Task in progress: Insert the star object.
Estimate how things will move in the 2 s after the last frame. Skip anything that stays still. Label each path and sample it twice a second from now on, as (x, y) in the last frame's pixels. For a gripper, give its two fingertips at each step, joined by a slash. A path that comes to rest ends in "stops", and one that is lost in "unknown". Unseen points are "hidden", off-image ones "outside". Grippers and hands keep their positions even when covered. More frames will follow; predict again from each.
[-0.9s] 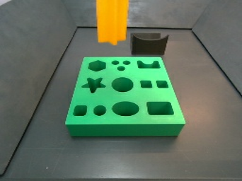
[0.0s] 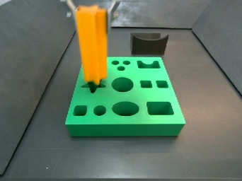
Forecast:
orange star peg: (93, 45) (89, 52) (88, 54) (87, 59) (87, 67)
green shape-sorter block: (124, 97) (124, 98) (124, 98) (121, 99) (121, 101)
robot gripper: (78, 31)/(109, 32) (73, 38)/(105, 41) (72, 39)/(104, 45) (74, 43)/(102, 53) (75, 53)/(101, 64)

